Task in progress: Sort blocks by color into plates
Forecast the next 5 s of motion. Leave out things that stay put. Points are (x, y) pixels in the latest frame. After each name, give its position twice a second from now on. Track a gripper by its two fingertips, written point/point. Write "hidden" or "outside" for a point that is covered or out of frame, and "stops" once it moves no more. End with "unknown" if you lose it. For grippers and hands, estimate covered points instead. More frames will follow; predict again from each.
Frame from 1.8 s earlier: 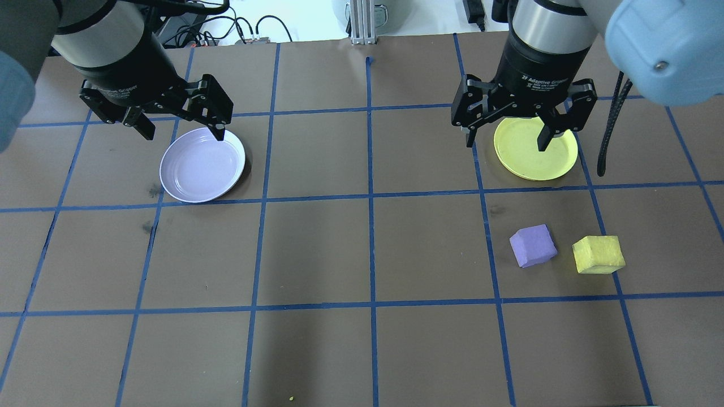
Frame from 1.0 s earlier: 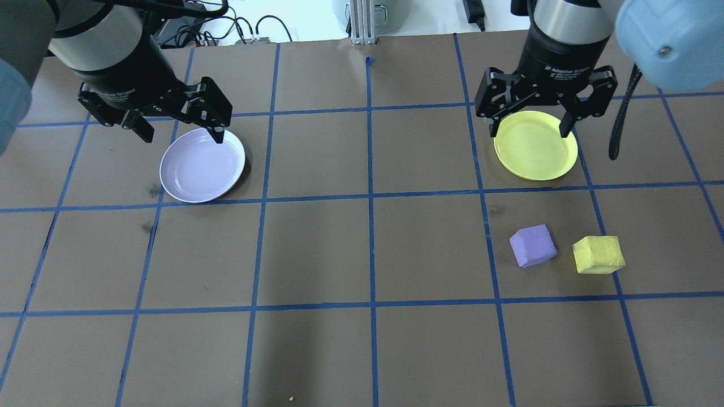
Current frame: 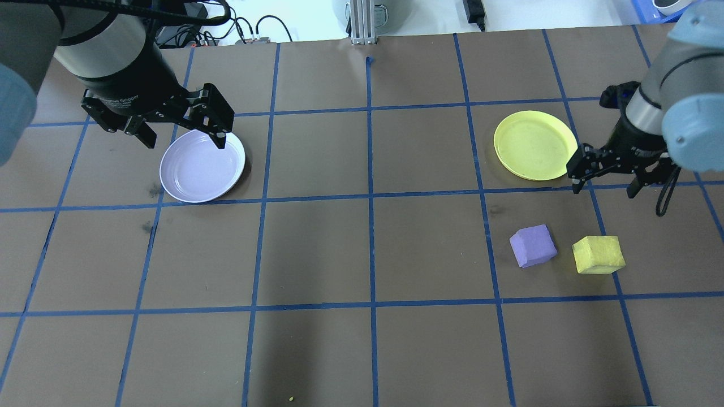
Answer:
yellow block: (598, 254) (598, 254) (598, 254) (604, 248) (615, 210) (579, 149) (545, 132) (532, 129) stops
robot's right gripper: (578, 190)/(629, 194) (578, 230)/(626, 231) (578, 251)/(606, 251) (584, 258)/(611, 258) (595, 212)/(628, 213) (564, 150)/(595, 150) (524, 132)/(556, 132) (517, 130)/(557, 130) (514, 144)/(556, 145) (515, 227)/(559, 224) (523, 251)/(567, 244)

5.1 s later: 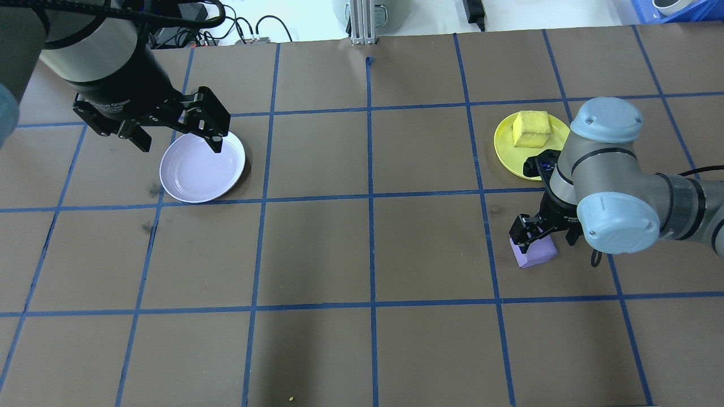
purple block: (533, 245) (533, 245) (516, 240) (455, 223) (364, 218) (316, 223) stops
robot's left gripper: (151, 146)/(217, 147) (151, 146)/(217, 147) (151, 146)/(217, 147) (151, 146)/(217, 147) (150, 145)/(216, 146) (150, 145)/(216, 146) (151, 141)/(218, 141) (180, 143)/(242, 139) (231, 160)/(288, 156) (255, 189)/(306, 186) (276, 212)/(323, 209)
robot's right gripper: (524, 251)/(568, 243) (523, 252)/(547, 248) (512, 248)/(534, 245) (442, 225)/(467, 226) (346, 215)/(375, 221) (296, 217)/(335, 228) (306, 207)/(348, 220) (373, 179)/(419, 192) (472, 166)/(530, 176) (500, 163)/(565, 173) (498, 160)/(562, 170)

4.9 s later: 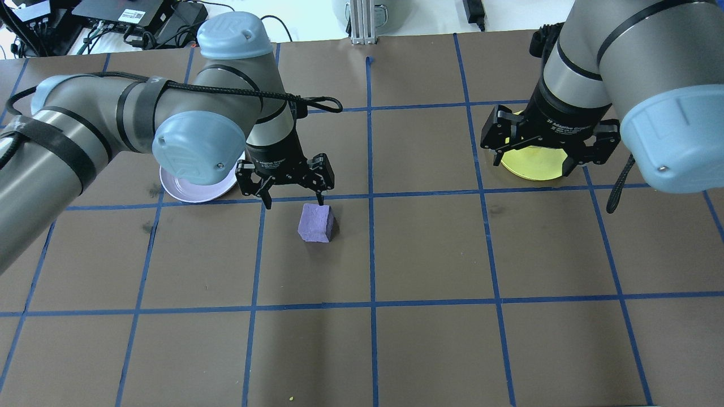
purple block: (316, 223) (316, 223) (316, 223) (316, 223) (319, 223) (315, 223) (277, 186) (218, 150) (196, 144) (197, 149) (201, 155)
robot's left gripper: (271, 206)/(320, 203) (291, 224)/(336, 223) (298, 223)/(341, 225) (301, 221)/(341, 225) (323, 224)/(324, 224) (323, 223)/(323, 223) (284, 189)/(284, 189) (215, 143)/(215, 143) (192, 140)/(195, 141) (180, 142)/(218, 148) (173, 141)/(211, 147)

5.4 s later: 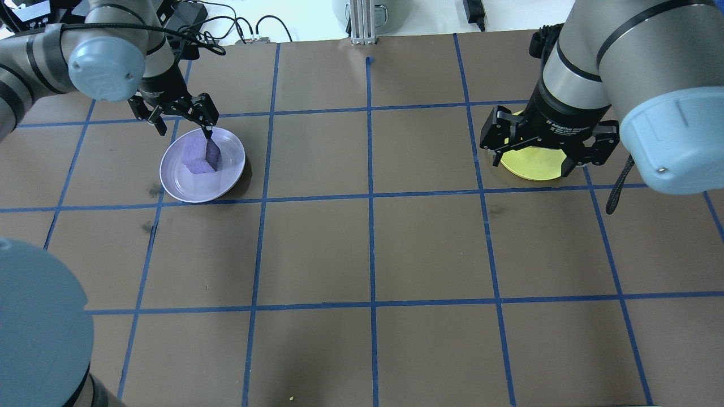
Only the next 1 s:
robot's left gripper: (166, 132)/(208, 136) (169, 122)/(222, 122) (168, 125)/(232, 125)

